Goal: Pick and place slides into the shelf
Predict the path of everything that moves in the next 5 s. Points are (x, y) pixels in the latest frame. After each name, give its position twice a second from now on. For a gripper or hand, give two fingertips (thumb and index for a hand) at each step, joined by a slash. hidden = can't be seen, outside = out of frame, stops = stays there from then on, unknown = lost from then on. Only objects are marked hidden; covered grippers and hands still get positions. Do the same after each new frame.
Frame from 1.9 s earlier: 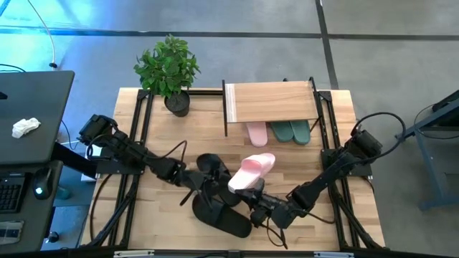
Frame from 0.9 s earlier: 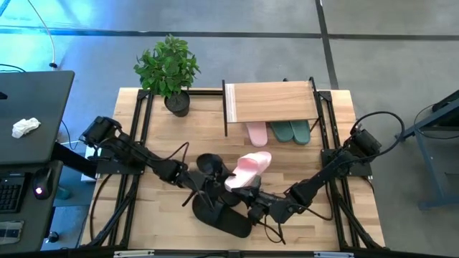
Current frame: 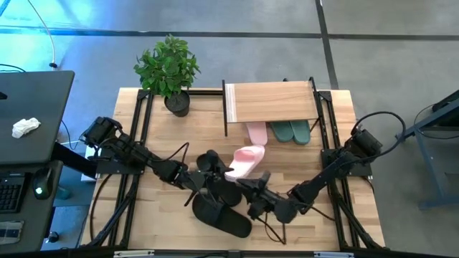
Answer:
pink slide: (245, 163) (243, 161) (242, 161) (241, 161) (240, 159) (238, 156) (240, 156) (242, 157) stops
robot's right gripper: (236, 185)/(237, 181) (261, 193)/(265, 186) (265, 210)/(266, 203) (269, 154)/(270, 150) (273, 126)/(275, 120) (262, 170)/(262, 165) (243, 187)/(244, 180) (247, 185)/(248, 175) (244, 176)/(246, 167) (241, 174)/(242, 169) (243, 174)/(243, 173)

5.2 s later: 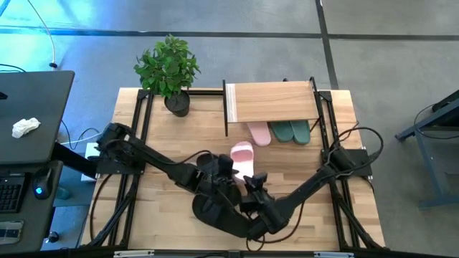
pink slide: (242, 163) (249, 161) (244, 161) (244, 152) (244, 147) (244, 142) (243, 141) (241, 138) (239, 136) (239, 136) (239, 143)
robot's left gripper: (237, 175)/(235, 183) (225, 177)/(222, 185) (223, 174)/(220, 182) (223, 174)/(220, 182) (223, 174)/(220, 182) (221, 172)/(219, 180) (221, 171)/(219, 178) (222, 169)/(219, 176) (218, 163)/(216, 170) stops
robot's right gripper: (245, 177)/(245, 176) (251, 181)/(251, 181) (245, 182)/(245, 182) (244, 173)/(245, 172) (244, 166)/(244, 165) (243, 160)/(244, 160) (243, 160)/(244, 159) (240, 154)/(240, 153) (235, 149)/(236, 149) (236, 155)/(236, 155) (237, 168)/(237, 168)

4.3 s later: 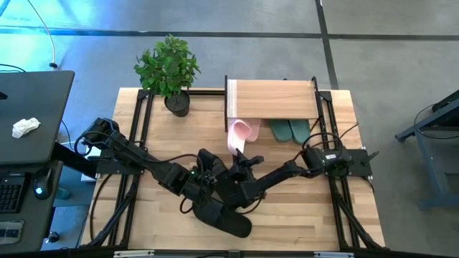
pink slide: (238, 134) (239, 140) (240, 146) (241, 153) (245, 155) (248, 157) (246, 156) stops
black slide: (219, 179) (219, 179) (218, 179) (218, 179) (216, 178) (212, 175) (205, 171) stops
robot's left gripper: (216, 163)/(214, 170) (216, 164)/(214, 171) (222, 162)/(220, 170) (229, 170)/(225, 176) (232, 175)/(229, 180) (219, 168)/(216, 174) (215, 166)/(212, 171) (225, 171)/(222, 176) (233, 176)/(230, 181) (235, 172)/(232, 176) (239, 170)/(237, 175)
robot's right gripper: (235, 150)/(236, 150) (236, 162)/(236, 162) (240, 174)/(240, 173) (240, 175)/(240, 174) (246, 176)/(246, 175) (247, 178)/(247, 177) (245, 176)/(244, 176) stops

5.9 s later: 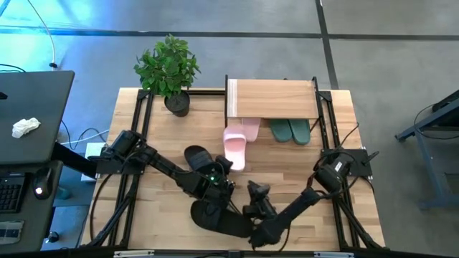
pink slide: (235, 148) (235, 148) (236, 140) (235, 133) (233, 127) (233, 126) (233, 122) (233, 120) (233, 120) (233, 121) (232, 125)
black slide: (205, 171) (205, 171) (205, 169) (204, 163) stops
robot's left gripper: (232, 163)/(232, 164) (232, 160)/(232, 162) (232, 154)/(231, 155) (231, 145)/(229, 146) (228, 140)/(227, 141) (228, 141)/(227, 142) (227, 138)/(226, 139) (230, 138)/(227, 141) (235, 140)/(227, 146) (231, 143)/(223, 150) (227, 146)/(219, 155)
robot's right gripper: (248, 184)/(249, 180) (262, 195)/(263, 191) (263, 197)/(264, 193) (263, 197)/(264, 193) (267, 193)/(269, 189) (264, 185)/(268, 180) (264, 183)/(267, 179) (263, 184)/(267, 180) (264, 184)/(267, 180) (263, 181)/(267, 177) (262, 174)/(266, 169)

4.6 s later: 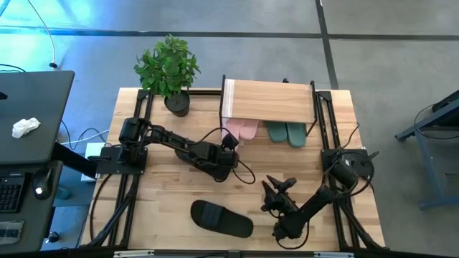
pink slide: (233, 121) (232, 126) (231, 128) (231, 129) (231, 129) (231, 130) (232, 130) (232, 129) (233, 124) stops
hand on the left: outside outside outside outside (411, 146)/(409, 157) (351, 50)/(350, 58) (295, 40)/(298, 47) (239, 49)/(245, 54) (134, 43)/(138, 48) outside outside
robot's left gripper: (230, 143)/(222, 151) (226, 147)/(219, 156) (225, 147)/(218, 156) (227, 144)/(221, 154) (226, 144)/(221, 155) (227, 150)/(222, 162) (229, 147)/(226, 159) (231, 143)/(228, 154) (230, 137)/(227, 148) stops
robot's right gripper: (263, 180)/(267, 175) (261, 175)/(264, 169) (256, 184)/(256, 177) (259, 142)/(260, 141) (259, 139)/(259, 139) (253, 136)/(253, 136) (252, 136)/(252, 136) (254, 140)/(254, 140) (254, 148)/(254, 148) (252, 142)/(252, 142) (252, 143)/(253, 138)

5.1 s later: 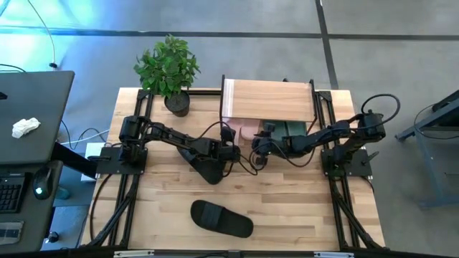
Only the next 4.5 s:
robot's left gripper: (232, 138)/(228, 149) (232, 138)/(229, 149) (232, 138)/(229, 149) (232, 138)/(229, 149) (234, 136)/(230, 147) (234, 131)/(232, 142) (234, 131)/(232, 142) (236, 140)/(232, 151) (234, 148)/(227, 159) (231, 154)/(227, 163)
robot's right gripper: (252, 144)/(254, 136) (251, 141)/(253, 134) (250, 142)/(252, 134) (251, 141)/(251, 139) (256, 142)/(256, 142) (261, 143)/(261, 143) stops

